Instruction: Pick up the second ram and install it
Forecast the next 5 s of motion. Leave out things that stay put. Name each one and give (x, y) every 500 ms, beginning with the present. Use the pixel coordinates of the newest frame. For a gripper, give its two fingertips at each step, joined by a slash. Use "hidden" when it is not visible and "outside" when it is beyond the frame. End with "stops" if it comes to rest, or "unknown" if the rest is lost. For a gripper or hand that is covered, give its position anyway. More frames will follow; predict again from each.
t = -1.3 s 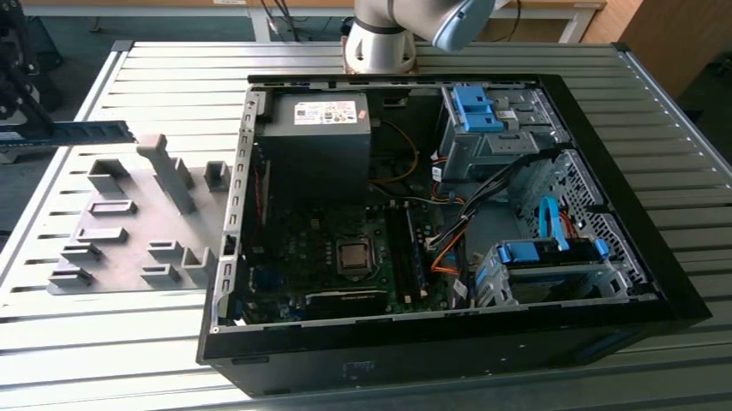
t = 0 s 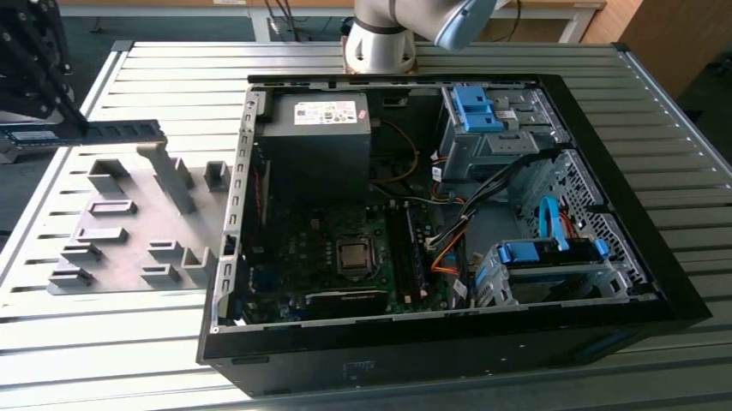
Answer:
blue RAM stick: (81, 132) (94, 132) (108, 132) (121, 131) (135, 131) (149, 130) (163, 130) (177, 129) (188, 129) (197, 129) (206, 128)
gripper: (74, 147)/(73, 150) (87, 146)/(86, 150) (101, 146)/(100, 149) (115, 145)/(114, 148) (129, 145)/(128, 148) (143, 144)/(142, 147) (157, 144)/(156, 147) (170, 143)/(170, 146) (184, 143)/(183, 146) (197, 142)/(197, 145) (208, 142)/(208, 145)

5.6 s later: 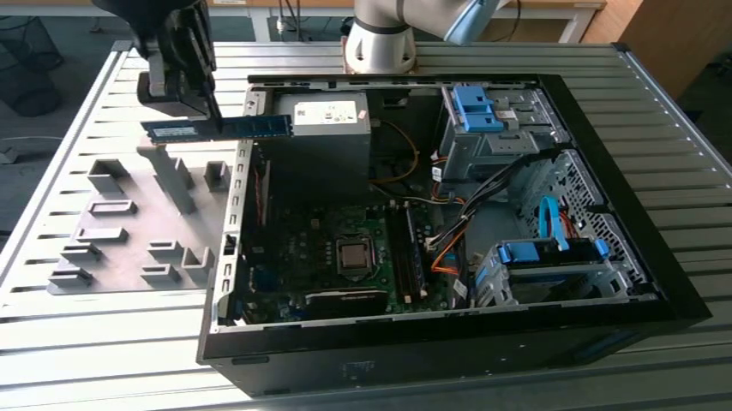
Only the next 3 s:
blue RAM stick: (217, 128) (220, 128) (224, 128) (231, 128) (238, 128) (245, 127) (252, 127)
gripper: (209, 142)/(208, 145) (210, 142)/(210, 145) (215, 141)/(215, 144) (221, 141)/(220, 144) (227, 141)/(227, 144) (234, 141)/(234, 144) (242, 140)/(241, 143)

